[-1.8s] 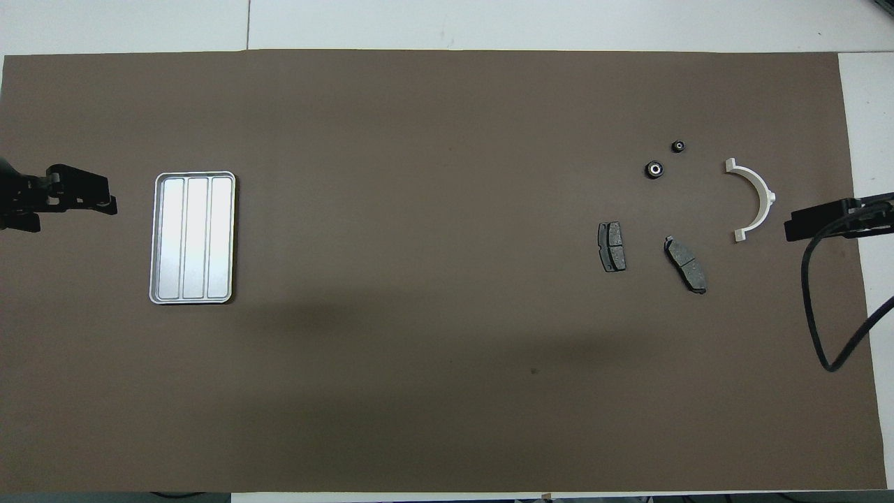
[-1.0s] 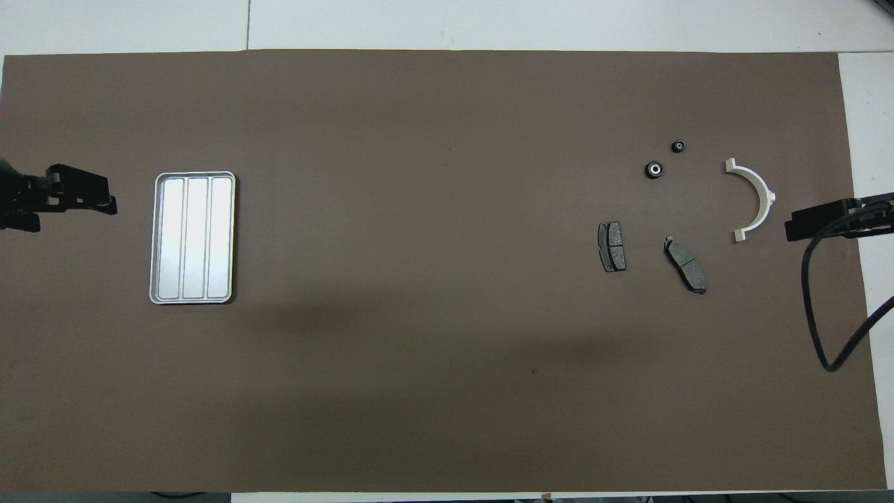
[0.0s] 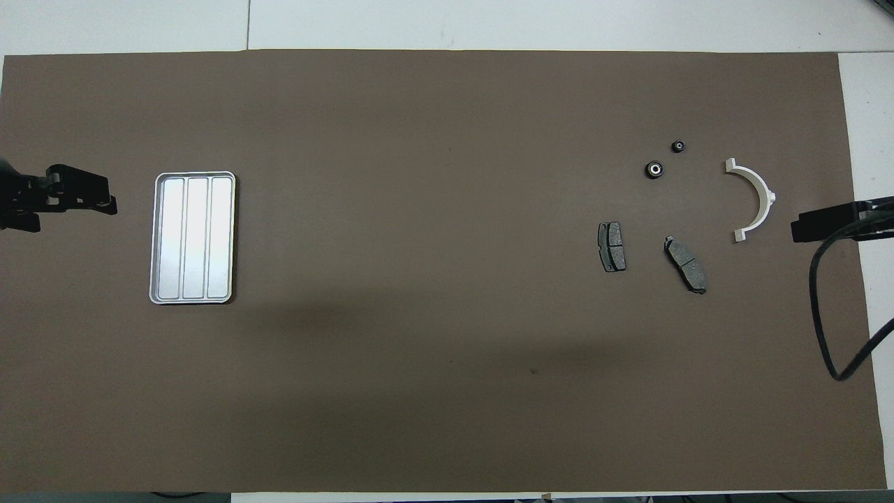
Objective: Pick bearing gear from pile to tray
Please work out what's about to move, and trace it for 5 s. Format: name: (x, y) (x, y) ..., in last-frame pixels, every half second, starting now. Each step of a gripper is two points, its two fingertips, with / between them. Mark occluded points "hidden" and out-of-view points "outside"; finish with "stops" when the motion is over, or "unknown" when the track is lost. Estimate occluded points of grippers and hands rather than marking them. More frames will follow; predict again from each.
robot's right gripper: (884, 224)/(799, 231) (879, 224)/(795, 232) (839, 216)/(763, 223) (762, 205)/(702, 206) (718, 201)/(667, 197) (702, 188)/(654, 183) (683, 179)/(636, 172) (679, 181)/(633, 175) (676, 174)/(637, 168) stops

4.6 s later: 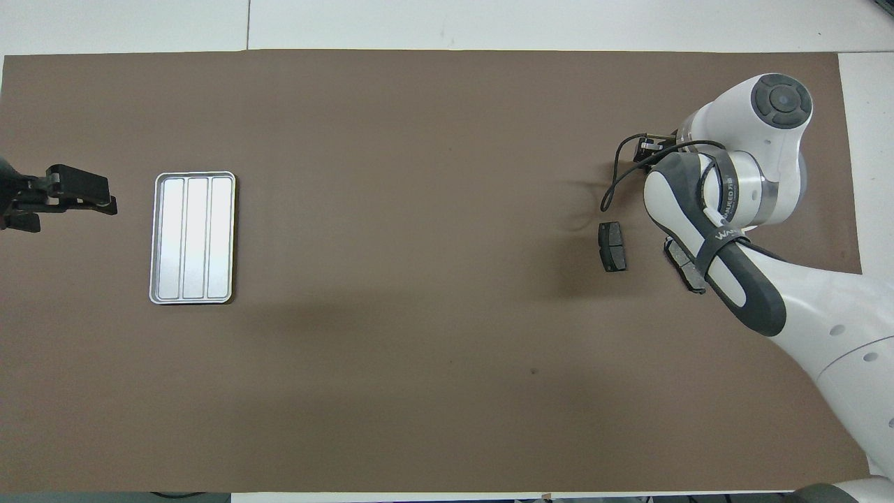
robot's left gripper: (107, 204)/(34, 221) (109, 208)/(36, 224) (111, 214)/(37, 219) (92, 210)/(17, 217) (99, 194)/(25, 199) (109, 197)/(36, 203) (117, 201)/(44, 208) (116, 195)/(43, 207) (117, 196)/(46, 212) (130, 200)/(58, 214) (168, 222)/(99, 232)
robot's right gripper: (671, 168)/(641, 163) (671, 169)/(642, 163) (671, 170)/(642, 163) (671, 174)/(642, 168) (664, 176)/(647, 172) (667, 176)/(648, 173) (664, 190)/(640, 186) (511, 256)/(490, 243) (421, 266)/(403, 252) (402, 265)/(388, 254) (404, 257)/(390, 245)

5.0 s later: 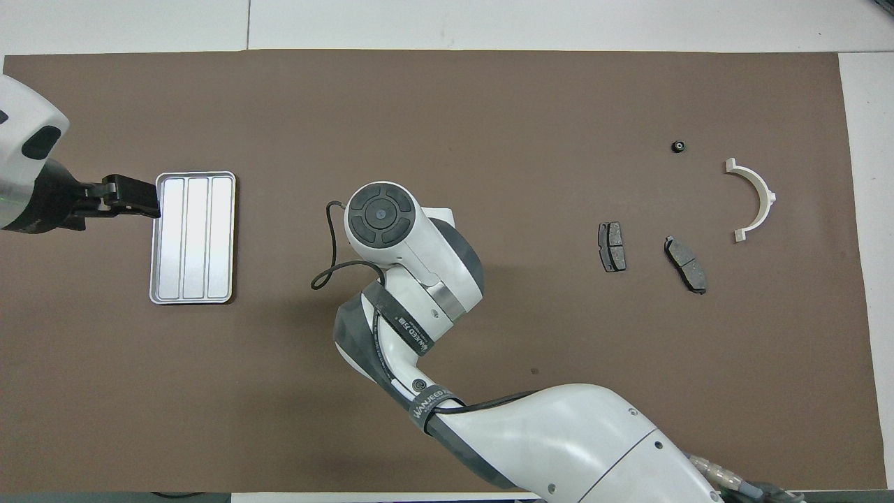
robot's left gripper: (168, 222)/(98, 232) (181, 234)/(113, 246) (238, 232)/(176, 251) (310, 231)/(254, 252) (402, 248)/(354, 271) (422, 249)/(379, 270) (428, 241)/(385, 263) (424, 244)/(389, 262) (421, 240)/(386, 259) (418, 242)/(391, 257) (416, 244)/(394, 256)
robot's right gripper: (404, 257)/(390, 245) (410, 259)/(395, 247) (452, 248)/(413, 217) (566, 183)/(511, 166) (690, 141)/(636, 142) (718, 142)/(668, 146) (698, 150)/(651, 154) (698, 142)/(652, 146) (697, 145)/(651, 149) (695, 147)/(656, 150) (692, 145)/(666, 147)

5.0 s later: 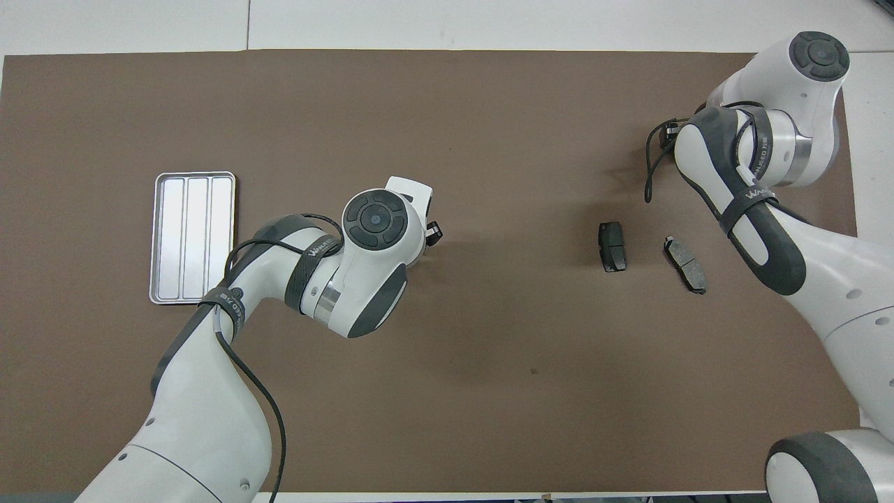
larger black bearing gear: hidden hidden hidden (235, 231) (196, 243) (187, 266) (191, 270) (193, 271) (193, 271) (193, 271) hidden
robot's left gripper: (416, 244)/(394, 256) (408, 250)/(392, 258) (321, 231)/(302, 237) (207, 233)/(187, 235) (193, 250)/(174, 251) (188, 263)/(170, 266) (196, 263)/(179, 266) (198, 264)/(180, 267) (207, 259)/(164, 267) (213, 239)/(163, 245) (279, 231)/(231, 244)
robot's right gripper: (692, 145)/(666, 147) (689, 145)/(674, 146) (689, 145)/(677, 146) (689, 153)/(676, 153) (619, 183)/(602, 180) (468, 239)/(454, 231) (412, 255)/(401, 247) (404, 246)/(394, 238) (405, 249)/(395, 242) (435, 258)/(401, 231) (512, 195)/(459, 169)

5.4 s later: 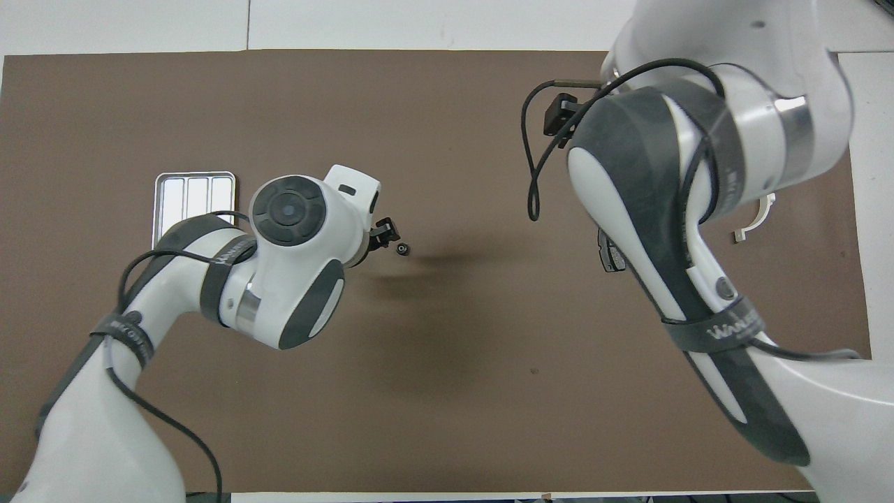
smaller black bearing gear: (404, 250) (404, 250) (404, 250) hidden hidden hidden hidden hidden (205, 215) stops
robot's left gripper: (378, 239)/(334, 257) (406, 226)/(367, 244) (414, 235)/(383, 250) (416, 239)/(389, 252) (415, 238)/(388, 252) (408, 240)/(394, 247) (384, 242)/(373, 248) (226, 217)/(212, 220) (204, 212)/(192, 214) stops
robot's right gripper: (627, 150)/(560, 142) (755, 123)/(684, 127) (796, 126)/(727, 132) (832, 127)/(755, 134) (893, 193)/(805, 200) (862, 202)/(781, 210) (873, 214)/(791, 223) stops

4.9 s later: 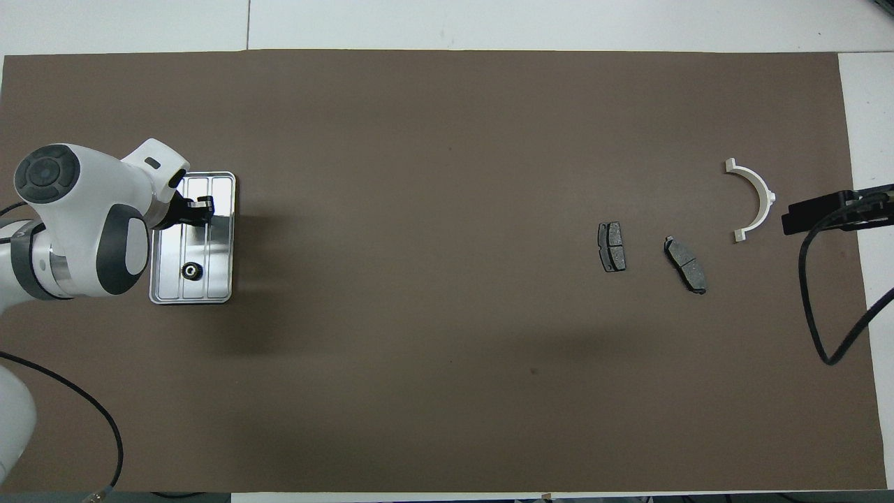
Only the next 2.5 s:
robot's left gripper: (202, 213)/(190, 215) (210, 209)/(173, 215) (172, 211)/(114, 222) (129, 219)/(58, 230) (128, 230)/(56, 241) (126, 229)/(54, 240)

